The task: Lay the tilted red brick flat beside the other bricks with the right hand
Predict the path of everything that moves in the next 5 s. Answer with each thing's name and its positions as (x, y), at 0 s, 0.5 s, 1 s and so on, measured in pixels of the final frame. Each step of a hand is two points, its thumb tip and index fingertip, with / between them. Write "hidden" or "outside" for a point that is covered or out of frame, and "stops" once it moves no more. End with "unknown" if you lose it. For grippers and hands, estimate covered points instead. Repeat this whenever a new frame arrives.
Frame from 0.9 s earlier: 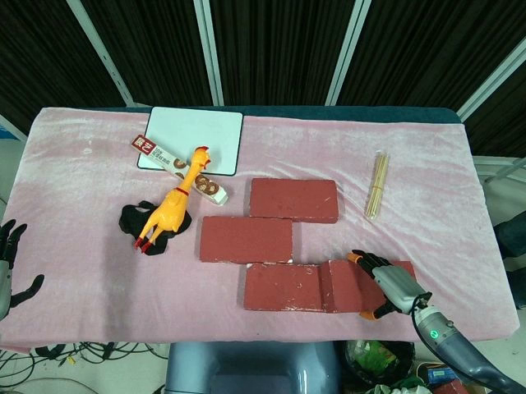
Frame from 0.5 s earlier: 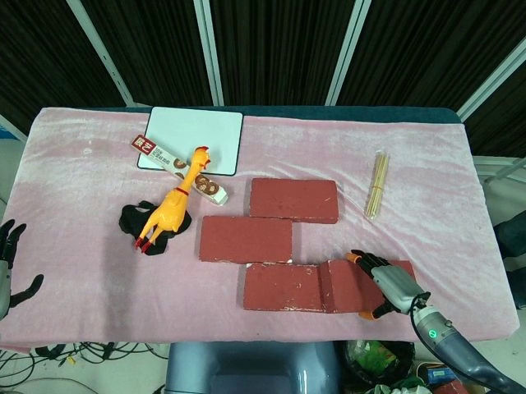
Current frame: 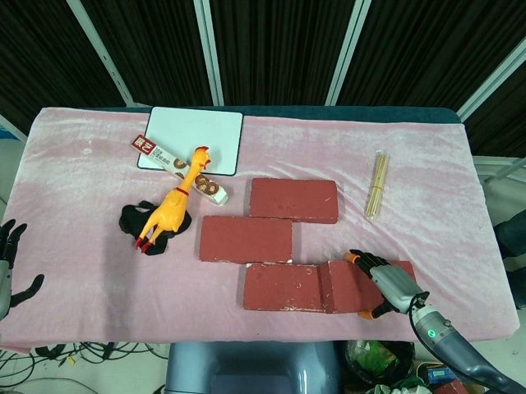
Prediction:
red brick: (370, 286) (370, 286) (369, 285) (373, 277) (395, 256) (385, 246) (365, 242) (357, 242) (349, 242) (347, 240) (341, 242)
right robot hand: (360, 314)/(345, 255) (359, 314)/(344, 257) (356, 312)/(343, 253) (358, 304)/(347, 249) (374, 283)/(362, 229) (359, 268)/(353, 217) (339, 263)/(334, 212) (330, 263)/(326, 212) (323, 263)/(318, 213) (321, 263)/(315, 212) (314, 264)/(310, 214)

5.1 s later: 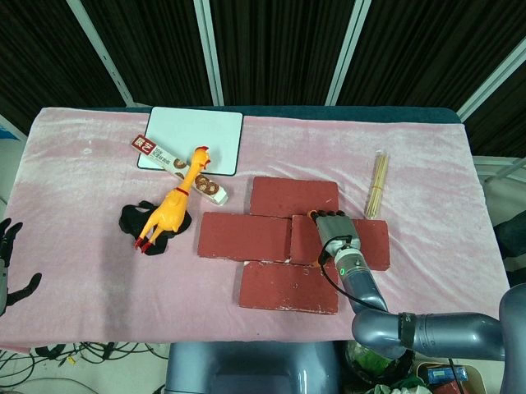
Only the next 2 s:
right robot hand: (313, 264)/(309, 214) (312, 263)/(307, 213) (311, 263)/(307, 213) (324, 253)/(316, 196) (345, 236)/(333, 174)

